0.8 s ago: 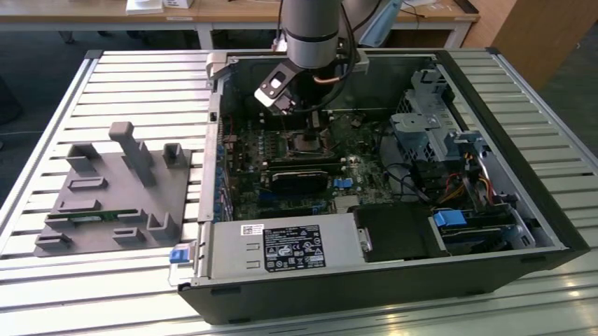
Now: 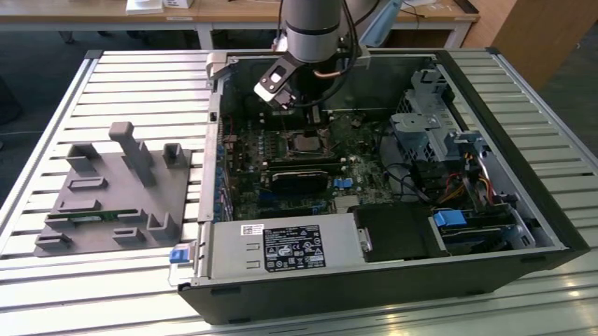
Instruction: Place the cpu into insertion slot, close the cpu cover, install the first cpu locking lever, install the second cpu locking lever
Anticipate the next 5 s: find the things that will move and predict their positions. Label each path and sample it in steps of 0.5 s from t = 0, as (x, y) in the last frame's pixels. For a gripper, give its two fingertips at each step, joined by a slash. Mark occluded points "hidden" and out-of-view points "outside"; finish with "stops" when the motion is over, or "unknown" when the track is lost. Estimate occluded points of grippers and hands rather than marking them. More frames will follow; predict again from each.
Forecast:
gripper: (310, 136)/(310, 135) (310, 134)/(310, 133) (310, 132)/(310, 132) (311, 130)/(311, 130) (311, 125)/(311, 125) (312, 122)/(312, 121) (312, 124)/(312, 124) (314, 125)/(314, 125) (316, 123)/(316, 123) (318, 121)/(318, 121) (325, 121)/(325, 120)

